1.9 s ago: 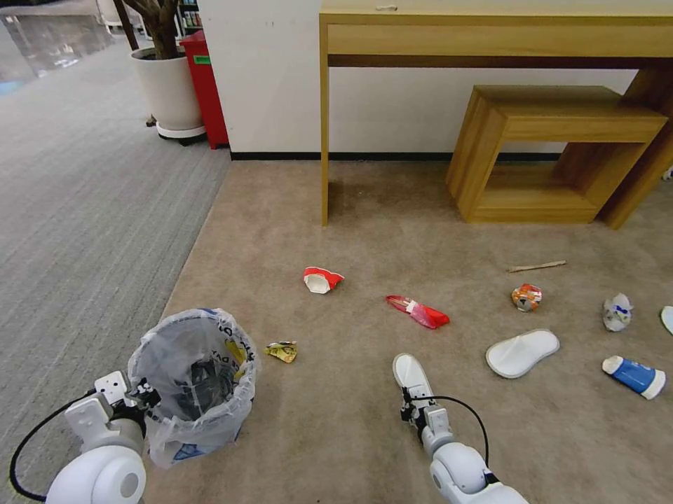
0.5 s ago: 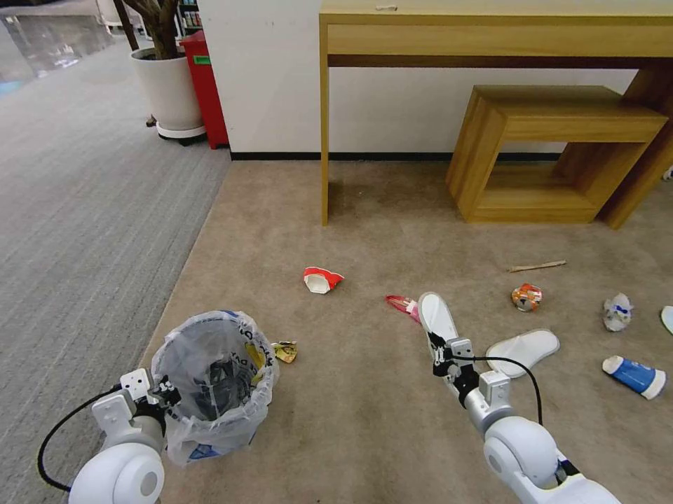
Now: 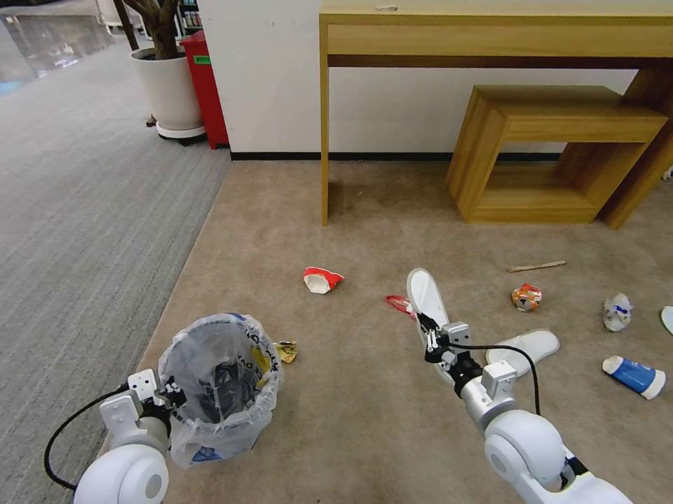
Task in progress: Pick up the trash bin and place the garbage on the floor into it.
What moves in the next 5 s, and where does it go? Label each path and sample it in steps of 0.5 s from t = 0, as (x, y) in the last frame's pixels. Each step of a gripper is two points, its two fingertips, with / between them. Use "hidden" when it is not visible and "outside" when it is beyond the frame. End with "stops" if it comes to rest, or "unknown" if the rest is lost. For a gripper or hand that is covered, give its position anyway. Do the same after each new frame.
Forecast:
trash bin with plastic liner: (221, 388) (225, 391) (227, 381) (235, 374) (247, 375) (252, 375) (253, 375) (251, 372) (250, 370) stops
white slipper: (431, 316) (408, 302) (386, 294) (371, 286) (342, 276) (293, 274) (247, 279) (218, 294) (204, 304) (196, 308) (195, 312)
robot's left gripper: (173, 380)/(173, 380) (177, 380)/(177, 380) (178, 373)/(178, 373) (187, 363)/(187, 363) (203, 364)/(203, 364) (209, 364)/(209, 364) (207, 362)/(208, 362) (207, 360)/(207, 360) (205, 358)/(205, 358) stops
robot's right gripper: (418, 314)/(418, 314) (396, 297)/(396, 297) (377, 290)/(377, 290) (361, 282)/(361, 282) (330, 276)/(330, 276) (282, 278)/(282, 278) (237, 283)/(236, 284) (206, 302)/(205, 302) (194, 310)/(194, 310) (183, 315)/(182, 315) (182, 320)/(182, 320)

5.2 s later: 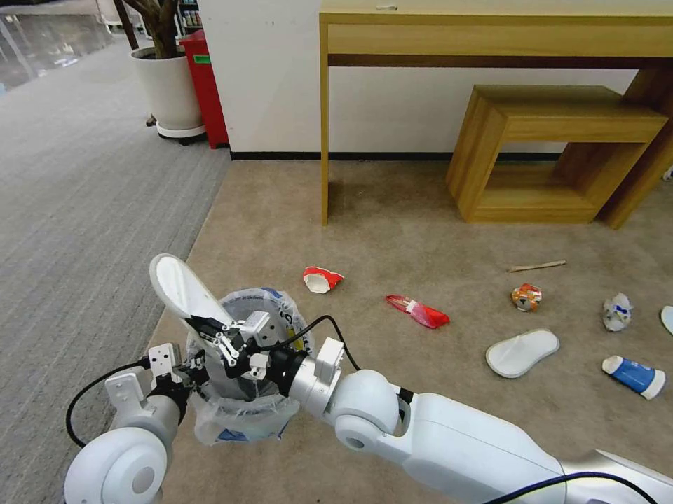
trash bin with plastic liner: (250, 365) (249, 365) (249, 366) (247, 366) (237, 364) (216, 363) (173, 369) (162, 376) (159, 378) (155, 378) (146, 378)
white slipper: (202, 314) (212, 341) (233, 351) (263, 384) (256, 382) (238, 379) (201, 379) (192, 385) (190, 386) (187, 385) (178, 385)
robot's left gripper: (203, 354)/(203, 354) (203, 354)/(203, 354) (203, 353)/(203, 353) (201, 352)/(201, 352) (190, 354)/(190, 354) (166, 353)/(166, 353) (120, 360)/(121, 359) (109, 372)/(109, 372) (109, 375)/(109, 375) (103, 374)/(103, 374) (90, 377)/(90, 377)
robot's right gripper: (191, 321)/(191, 321) (219, 319)/(209, 329) (233, 313)/(201, 347) (258, 294)/(218, 333) (323, 247)/(282, 273) (407, 240)/(366, 256) (425, 252)/(385, 266) (405, 287)/(367, 303) (406, 306)/(368, 323) (421, 310)/(386, 327) (424, 310)/(390, 326)

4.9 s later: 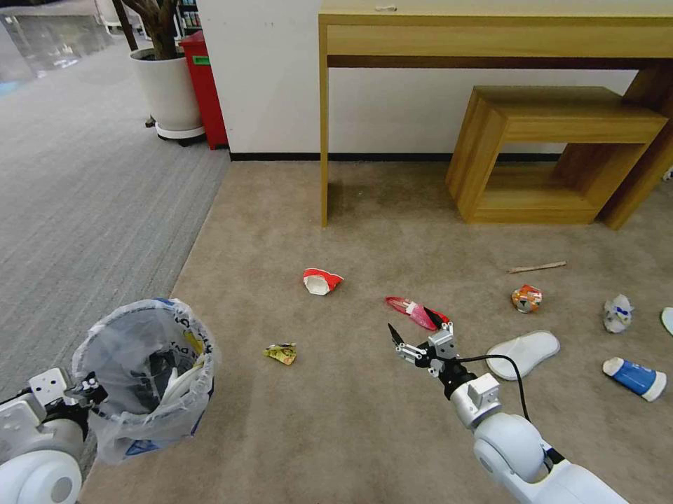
trash bin with plastic liner: (146, 378) (143, 379) (146, 378) (147, 379) (147, 379) (148, 379) (150, 379) (153, 379) (156, 379) (166, 382) (168, 384)
white slipper: (179, 385) (176, 385) (178, 385) (180, 385) (180, 385) (181, 385) (183, 386) (186, 386) (188, 386) (197, 390) (198, 391)
yellow snack wrapper: (281, 353) (280, 360) (284, 362) (304, 364) (311, 365) (311, 380) (310, 394) (309, 408) (308, 421) stops
robot's left gripper: (93, 376)/(93, 376) (90, 376)/(90, 376) (92, 377)/(93, 376) (95, 376)/(95, 376) (95, 376)/(95, 376) (95, 377)/(95, 377) (97, 377)/(97, 377) (98, 377)/(98, 377) (106, 376)/(106, 376) (116, 378)/(116, 378) (121, 380)/(121, 380)
robot's right gripper: (424, 310)/(390, 326) (424, 307)/(391, 323) (424, 308)/(391, 323) (422, 309)/(391, 324) (423, 309)/(391, 324) (422, 308)/(392, 322) (421, 309)/(391, 324) (421, 309)/(390, 325) (391, 321)/(359, 351) (377, 354)/(352, 387) (381, 367)/(352, 402)

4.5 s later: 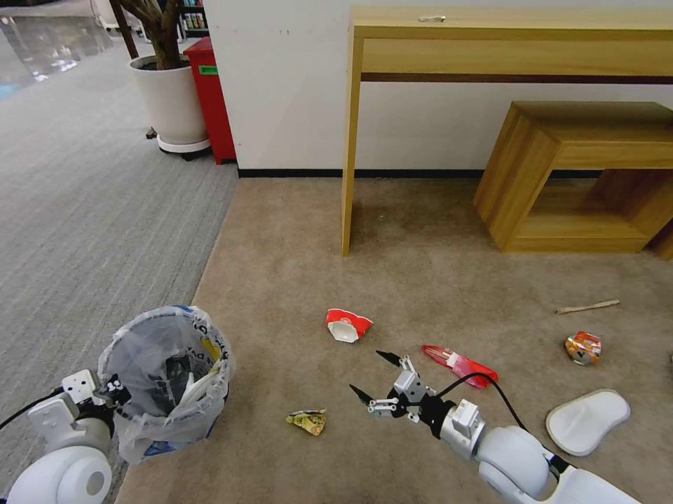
robot's right gripper: (377, 354)/(352, 387) (381, 367)/(352, 402) (354, 386)/(324, 424) (340, 400)/(311, 439) (335, 393)/(308, 432) (334, 388)/(308, 425) (342, 391)/(318, 426) (340, 393)/(318, 428) (340, 394)/(319, 427) (333, 393)/(313, 425) (333, 392)/(314, 425)

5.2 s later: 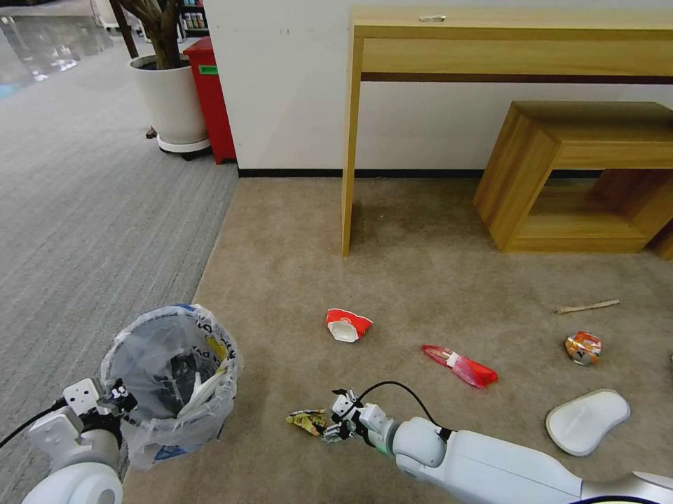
yellow snack wrapper: (308, 421) (308, 421) (308, 421) (308, 421) (308, 421) (308, 421) (307, 422) (307, 422) (307, 421) (311, 416) (320, 392)
robot's right gripper: (333, 393)/(314, 425) (331, 393)/(312, 425) (331, 398)/(313, 430) (326, 400)/(310, 431) (324, 402)/(308, 432) (320, 407)/(305, 437) (319, 411)/(306, 438) (315, 417)/(311, 425) (316, 419)/(314, 423) (318, 419)/(318, 419) (331, 396)/(330, 396)

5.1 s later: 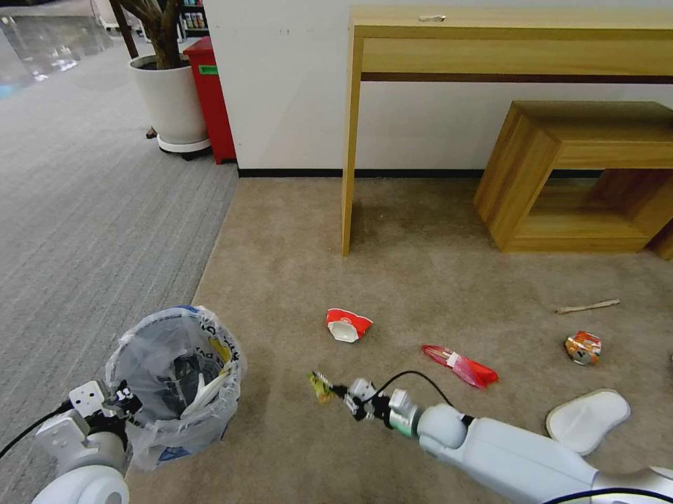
trash bin with plastic liner: (176, 385) (185, 386) (195, 386) (203, 388) (206, 388) (206, 385) (206, 382) (208, 384) stops
white slipper: (205, 393) (211, 396) (217, 399) (222, 403) (224, 402) (223, 400) (224, 398) (227, 400) stops
yellow snack wrapper: (322, 386) (311, 341) (300, 296) (272, 286) (231, 316) (204, 359) (199, 383) (202, 380) (203, 377) (220, 386) (225, 390)
robot's left gripper: (125, 384)/(125, 384) (136, 379)/(136, 379) (146, 378)/(147, 378) (151, 381)/(152, 381) (157, 380)/(157, 380) (157, 375)/(157, 375) (157, 373)/(157, 373) (162, 376)/(162, 376) stops
robot's right gripper: (331, 388)/(331, 388) (337, 331)/(337, 331) (322, 290)/(322, 290) (287, 291)/(287, 292) (250, 313)/(250, 314) (220, 366)/(220, 366) (218, 387)/(217, 387) (222, 378)/(222, 378) (221, 373)/(221, 373) (221, 364)/(216, 387) (232, 345)/(219, 396)

